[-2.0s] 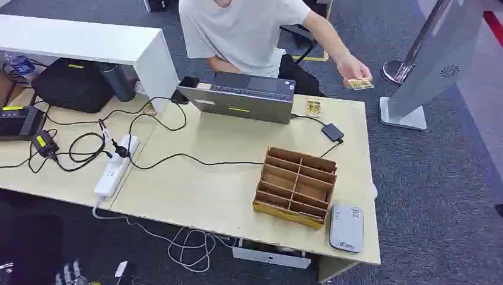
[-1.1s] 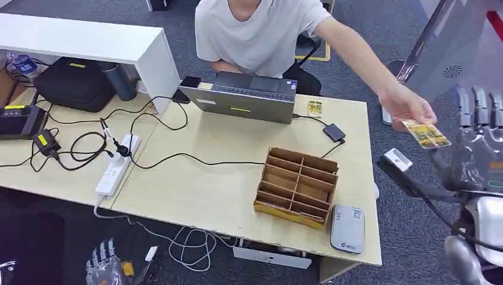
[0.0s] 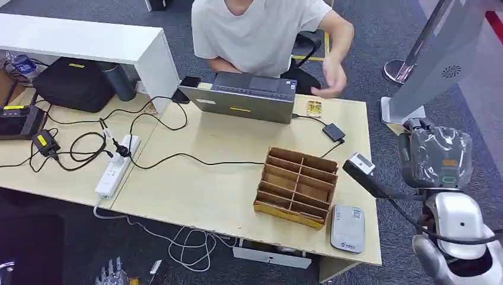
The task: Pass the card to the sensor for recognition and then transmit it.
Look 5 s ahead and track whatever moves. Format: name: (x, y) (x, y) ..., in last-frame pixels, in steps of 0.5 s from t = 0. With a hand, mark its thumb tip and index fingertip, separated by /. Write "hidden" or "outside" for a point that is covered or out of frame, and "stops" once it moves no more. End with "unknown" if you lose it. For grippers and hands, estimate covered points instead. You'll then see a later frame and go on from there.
gold patterned card: (400, 129) (406, 165) (390, 185) (374, 205) (358, 224) (365, 207) (386, 133) (354, 102) (337, 97) (321, 99) (314, 103)
right robot hand: (403, 134)/(407, 124) (409, 172)/(413, 165) (393, 191)/(397, 184) (377, 210)/(380, 203) (361, 229)/(365, 221) (368, 211)/(373, 204) (389, 137)/(399, 130) (359, 107)/(364, 98) (335, 122)/(345, 85) (324, 171)/(340, 121) (318, 220)/(335, 169)
left robot hand: (132, 279)/(119, 257) (128, 284)/(116, 265) (125, 284)/(112, 266) (121, 284)/(109, 267) (119, 284)/(106, 268) (118, 283)/(105, 265) (128, 275)/(115, 254) (147, 265)/(134, 242) (155, 262)/(144, 239) (147, 267)/(136, 243) (129, 277)/(117, 254)
human hand: (327, 83)/(334, 94) outside outside outside outside outside outside (340, 98)/(355, 94) (327, 94)/(339, 90) (312, 90)/(320, 93) (305, 94)/(317, 103)

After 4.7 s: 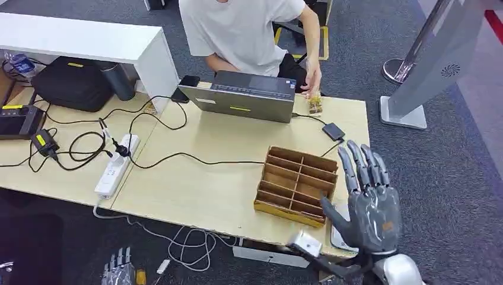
right robot hand: (323, 200)/(342, 148) (315, 234)/(331, 182) (306, 236)/(314, 185) (299, 232)/(305, 183) (298, 237)/(303, 188) (300, 241)/(306, 192) stops
left robot hand: (140, 271)/(128, 247) (122, 281)/(110, 259) (117, 284)/(104, 261) (120, 282)/(108, 258) (122, 279)/(110, 256) stops
human hand: (306, 88)/(311, 97) (304, 98)/(320, 106) (304, 105)/(316, 112) (305, 107)/(317, 113) (274, 86)/(283, 91) (251, 76)/(257, 80) (244, 76)/(249, 81) stops

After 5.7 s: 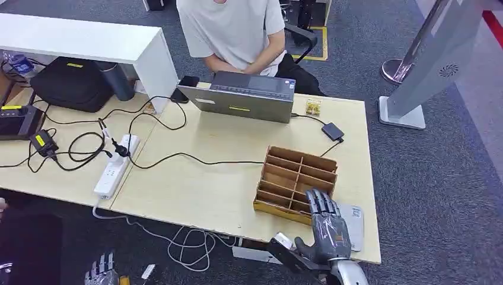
gold patterned card: (310, 216) (310, 216) (317, 213) (324, 209) (332, 205) (345, 175) (348, 131) (337, 104) (318, 107) (311, 107) (309, 106)
wooden compartment organizer: (296, 187) (296, 187) (297, 191) (298, 195) (299, 199) stops
right robot hand: (297, 239)/(309, 191) (302, 228)/(303, 208) (311, 219)/(310, 206) (322, 210)/(321, 201) (333, 201)/(332, 195) (348, 169)/(346, 162) (351, 125)/(351, 118) (336, 124)/(355, 95) (366, 156)/(398, 108) (452, 194)/(484, 151) outside
left robot hand: (123, 276)/(111, 253) (125, 275)/(113, 251) (125, 274)/(113, 251) (124, 273)/(112, 250) (124, 273)/(112, 249) (128, 265)/(116, 242) (147, 249)/(138, 224) (157, 245)/(149, 219) (150, 250)/(141, 225) (133, 259)/(123, 235) (108, 280)/(93, 257)
human hand: (240, 76)/(245, 80) (240, 75)/(244, 80) (239, 73)/(243, 78) (239, 71)/(241, 77) (238, 68)/(240, 76) (303, 80)/(306, 93) (340, 109)/(339, 123) (336, 97)/(341, 102) (312, 101)/(326, 107) (301, 103)/(313, 110) (299, 102)/(312, 111)

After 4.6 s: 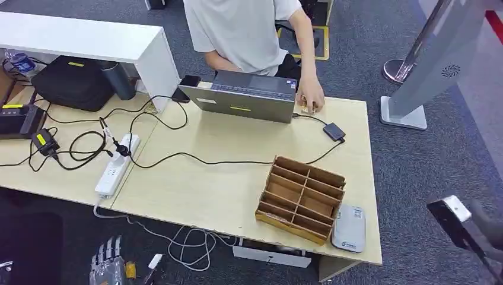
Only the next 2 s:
left robot hand: (130, 261)/(119, 238) (102, 284)/(86, 262) (83, 284)/(67, 275) stops

